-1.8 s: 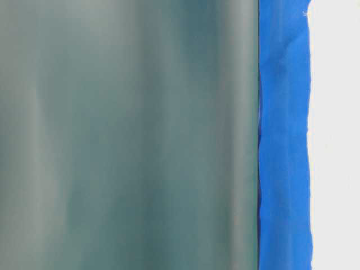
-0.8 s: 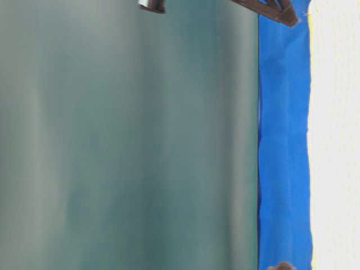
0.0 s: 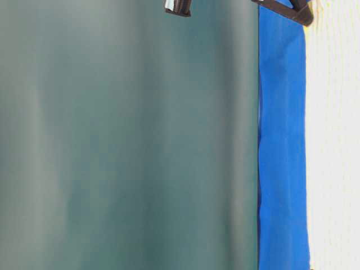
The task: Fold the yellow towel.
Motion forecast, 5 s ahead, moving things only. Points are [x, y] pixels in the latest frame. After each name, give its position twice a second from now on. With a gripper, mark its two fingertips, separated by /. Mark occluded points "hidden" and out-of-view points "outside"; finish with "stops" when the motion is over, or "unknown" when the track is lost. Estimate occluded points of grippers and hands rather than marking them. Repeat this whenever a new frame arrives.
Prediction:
yellow checked towel: [334, 135] [329, 137] [320, 139] [321, 138] [331, 140] [342, 141] [349, 133] [356, 126] [358, 124] [358, 124] [358, 133]
left gripper: [313, 269]/[310, 269] [298, 264]/[295, 262] [274, 267]/[270, 264] outside outside outside outside outside outside outside outside
right gripper: [312, 21]/[308, 24] [303, 19]/[298, 22] [283, 21]/[278, 24] [288, 10]/[283, 14] outside outside outside outside outside outside outside

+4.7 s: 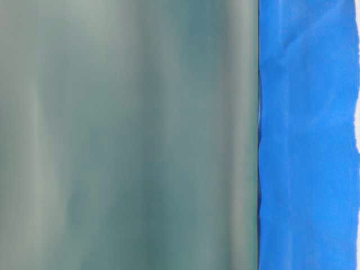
yellow checked towel: [358, 124] [358, 138] [333, 136] [308, 135] [291, 138] [281, 152] [290, 136] [285, 78] [279, 47] [297, 31] [311, 71]
left gripper: outside outside outside outside outside outside outside [243, 44]/[235, 40] [233, 2]/[225, 2] outside outside
right gripper: outside outside outside outside outside [220, 38]/[215, 42] [210, 69]/[206, 73] [211, 100]/[207, 104] [216, 88]/[211, 92] [224, 47]/[220, 50] [230, 91]/[226, 94]

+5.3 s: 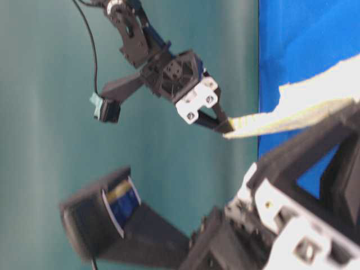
yellow checked towel: [318, 102] [318, 121] [318, 135] [324, 141] [324, 141] [324, 141] [324, 141] [324, 141] [324, 141] [323, 142] [312, 142]
left gripper: [359, 106]/[354, 103] [359, 146]/[359, 142] [359, 194]/[359, 167] [295, 253]/[286, 246] [252, 243]/[243, 236] [208, 233]/[200, 225] [218, 207]/[208, 203] [272, 177]/[266, 174] [293, 172]/[290, 169] [290, 172]/[286, 169] [263, 171]/[259, 168]
right gripper: [233, 129]/[228, 133] [245, 146]/[241, 150] [253, 147]/[248, 151] [215, 96]/[210, 98] [204, 76]/[198, 79] [192, 56]/[185, 60] [210, 83]/[205, 85] [261, 106]/[256, 109] [291, 106]/[287, 110] [290, 102]/[285, 106] [267, 102]/[262, 106]

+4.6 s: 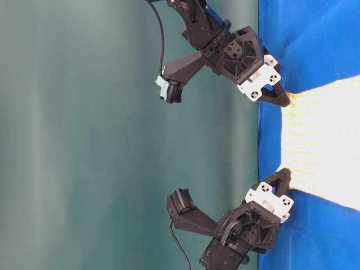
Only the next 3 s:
yellow checked towel: [323, 142] [309, 142] [305, 142] [308, 138] [335, 136] [345, 135] [345, 136]
left gripper: [290, 172]/[286, 169] [257, 170]/[253, 168] [250, 172]/[246, 169] [277, 182]/[271, 177] [335, 205]/[328, 201] [358, 223]/[353, 204] [359, 239]/[357, 195]
right gripper: [290, 102]/[285, 106] [261, 102]/[257, 106] [251, 97]/[246, 101] [268, 76]/[262, 80] [330, 69]/[322, 75] [356, 65]/[350, 74] [359, 62]/[358, 76]

